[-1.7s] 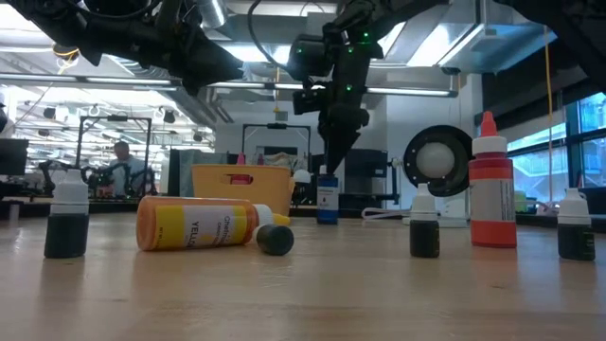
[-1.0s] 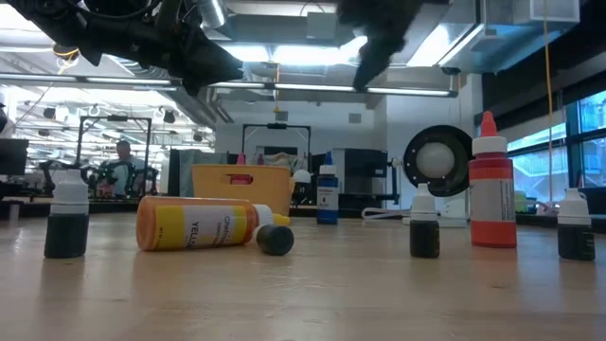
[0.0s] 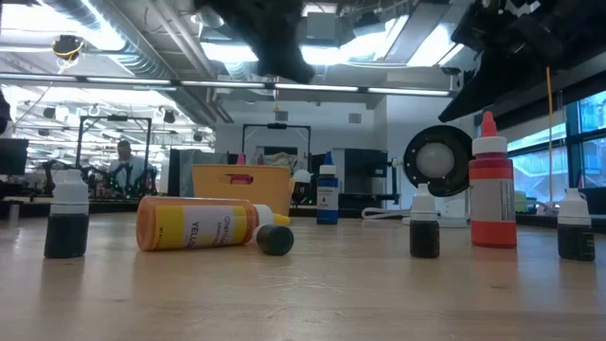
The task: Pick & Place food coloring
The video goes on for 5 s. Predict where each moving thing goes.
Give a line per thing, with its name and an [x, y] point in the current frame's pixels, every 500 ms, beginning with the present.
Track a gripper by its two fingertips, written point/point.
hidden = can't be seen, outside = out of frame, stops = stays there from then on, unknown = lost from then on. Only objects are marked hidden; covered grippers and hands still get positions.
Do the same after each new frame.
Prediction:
blue food coloring bottle: [328, 191] [328, 191] [328, 191] [328, 191] [328, 191] [328, 191] [328, 191] [328, 191] [328, 191] [317, 141] [294, 149]
robot's left gripper: [311, 83]/[314, 77] [345, 89]/[350, 83] [343, 92]/[351, 83] [335, 101]/[344, 90] [328, 95]/[336, 88] [333, 140]/[338, 137] [334, 144]/[339, 140] [329, 170]/[334, 169] [329, 174]/[331, 173] [315, 123]/[318, 121] [294, 137]/[297, 135]

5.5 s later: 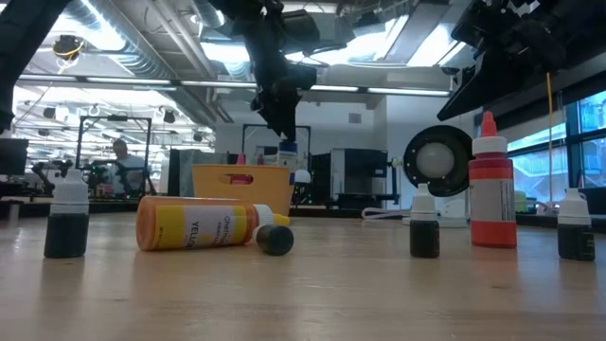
blue food coloring bottle: [287, 155] [284, 171] [281, 179] [279, 186] stops
robot's left gripper: [286, 141]/[291, 140] [285, 158]/[290, 157] [284, 165]/[290, 165] [283, 166]/[290, 167] [287, 146]/[293, 147] [290, 111]/[293, 104] [307, 96]/[307, 88] [321, 82]/[322, 65] [313, 94]/[320, 67] [289, 157]/[293, 143] [252, 209]/[260, 206]
robot's right gripper: [448, 114]/[440, 118] [448, 114]/[440, 118] [448, 114]/[440, 118] [448, 114]/[440, 118] [448, 114]/[440, 118] [447, 114]/[440, 118] [447, 114]/[440, 118] [451, 120]/[443, 124] [451, 130]/[440, 130] stops

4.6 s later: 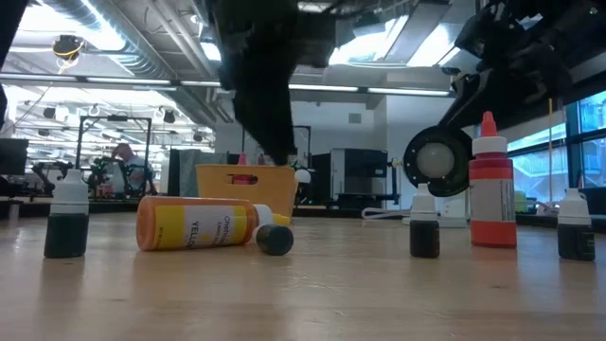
yellow food coloring bottle: [208, 224] [205, 224] [191, 222] [185, 220] [184, 219] [182, 220] [182, 219] [203, 180] [228, 118] [211, 145] [224, 165]
robot's left gripper: [281, 166]/[285, 154] [253, 214]/[261, 212] [246, 225]/[253, 226] [241, 226]/[245, 227] [242, 226]/[245, 227] [236, 227]/[243, 227] [226, 228]/[232, 228] [257, 174]/[261, 172] [261, 81]/[267, 74] [234, 113]/[236, 107] [244, 135]/[246, 133]
robot's right gripper: [449, 128]/[439, 129] [448, 127]/[439, 129] [448, 127]/[439, 129] [448, 128]/[439, 129] [448, 127]/[439, 129] [448, 127]/[439, 129] [448, 128]/[439, 129] [448, 128]/[439, 129] [448, 127]/[438, 128] [436, 112]/[427, 113] [430, 103]/[422, 106]

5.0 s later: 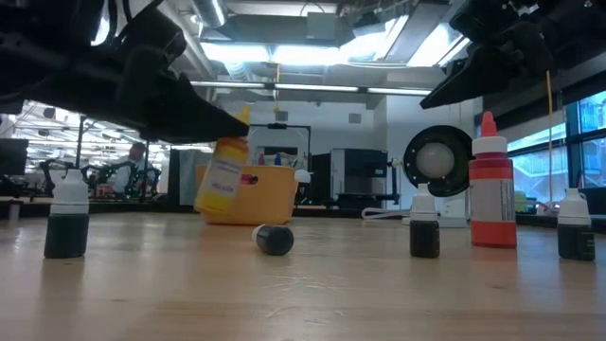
yellow food coloring bottle: [225, 167] [236, 176] [245, 184] stops
robot's left gripper: [246, 134]/[248, 131] [260, 150]/[263, 147] [260, 154]/[263, 151] [259, 140]/[262, 137] [250, 93]/[250, 85] [250, 96]/[247, 86] [281, 94]/[277, 85] [275, 104]/[269, 85] [257, 141]/[251, 129] [249, 160]/[242, 154] [248, 157]/[245, 154]

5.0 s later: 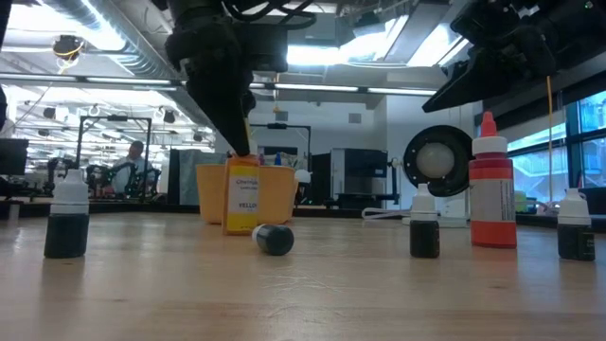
yellow food coloring bottle: [241, 182] [256, 99] [248, 154] [241, 185] stops
robot's left gripper: [248, 157]/[245, 154] [253, 82]/[254, 77] [246, 133]/[250, 131] [243, 165]/[246, 166] [242, 169]/[247, 170] [248, 156]/[254, 157] [259, 81]/[263, 74] [248, 61]/[247, 50] stops
robot's right gripper: [433, 107]/[424, 109] [435, 111]/[426, 113] [435, 110]/[426, 112] [435, 110]/[426, 111] [435, 110]/[426, 112] [435, 110]/[426, 112] [429, 100]/[421, 104] [442, 35]/[416, 63] [486, 67]/[446, 89] [508, 146]/[471, 153] [500, 156]/[477, 159]

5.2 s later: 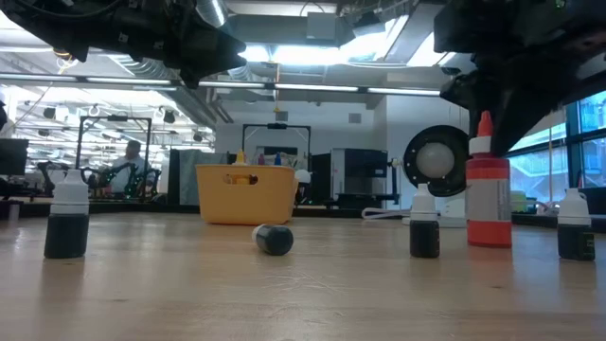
red food coloring bottle: [488, 186] [359, 69] [301, 119] [271, 161] [270, 182] stops
robot's left gripper: [247, 61]/[246, 50] [247, 61]/[246, 51] [243, 50]/[243, 39] [231, 56]/[229, 45] [230, 61]/[228, 50] [230, 61]/[228, 50] [229, 63]/[227, 52] [226, 62]/[222, 50] [220, 33]/[210, 19] [222, 15]/outside [227, 4]/outside
robot's right gripper: [495, 157]/[478, 159] [369, 41]/[365, 49] [295, 96]/[295, 98] [279, 149]/[279, 148] [275, 171]/[276, 169] [276, 172]/[278, 167] [274, 124]/[273, 124] [327, 102]/[324, 104] [415, 106]/[405, 109] [421, 118]/[410, 119] [420, 119]/[410, 119]

